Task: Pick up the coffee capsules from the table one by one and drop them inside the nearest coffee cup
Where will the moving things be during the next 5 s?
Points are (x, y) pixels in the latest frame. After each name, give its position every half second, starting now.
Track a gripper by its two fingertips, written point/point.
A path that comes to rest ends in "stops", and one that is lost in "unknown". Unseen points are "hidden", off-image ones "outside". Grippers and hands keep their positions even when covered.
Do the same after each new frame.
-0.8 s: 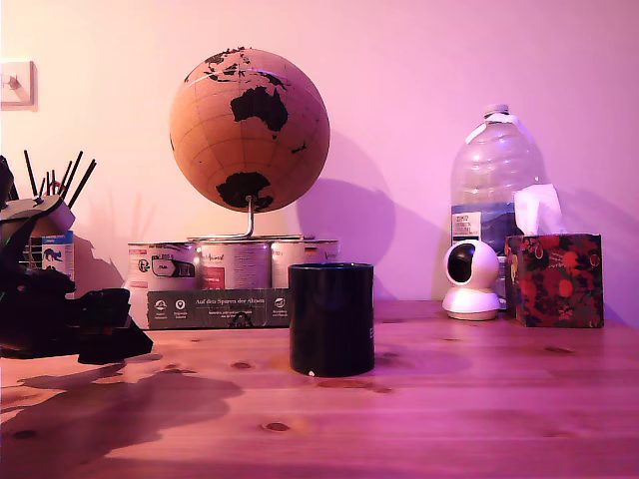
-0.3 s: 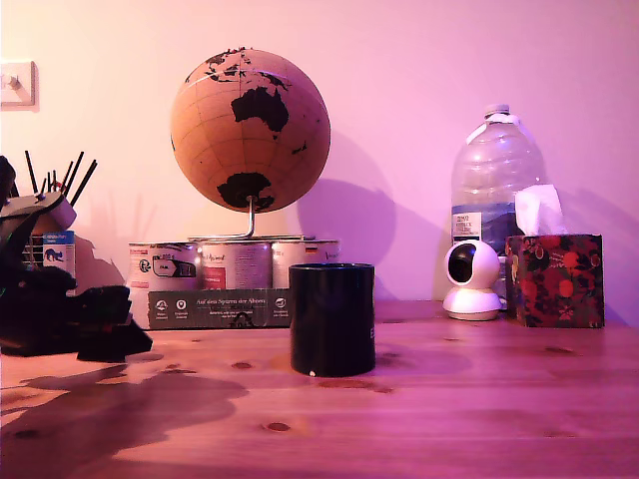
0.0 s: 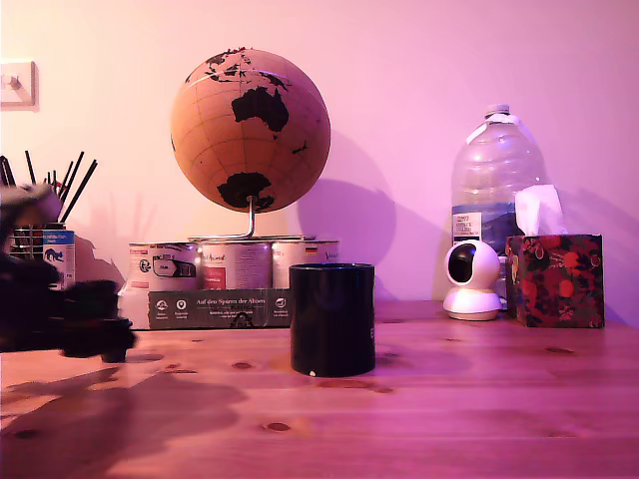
gripper: (90, 341)/(132, 341) (51, 338)/(97, 337) (54, 337)/(105, 334) (77, 329)/(125, 326) (98, 342)/(144, 340) (109, 346)/(147, 344) (127, 351)/(145, 350) (131, 321)/(148, 319) (183, 261)/(199, 258) (210, 254)/(227, 250) (253, 195)/(270, 190)

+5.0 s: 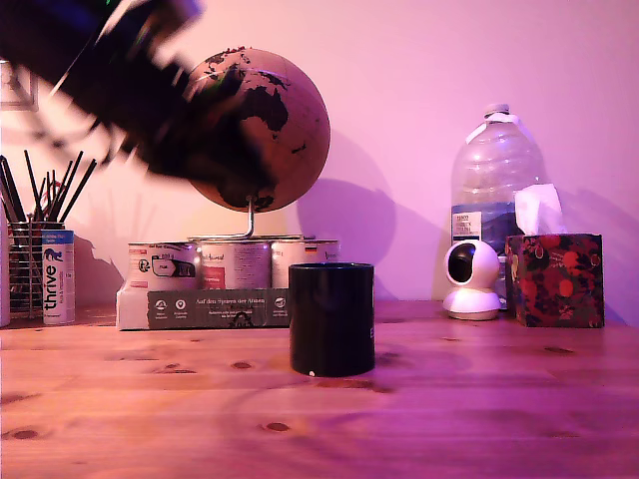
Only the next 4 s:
small black coffee capsule: hidden (289, 194) (321, 217) hidden hidden hidden hidden hidden hidden
gripper: (253, 195)/(270, 190) (288, 209)/(304, 206) (327, 234)/(343, 231) (335, 256)/(352, 254) (333, 260)/(350, 258) (315, 262)/(366, 257) (314, 252)/(341, 248) (288, 244)/(289, 244) (131, 205)/(131, 205)

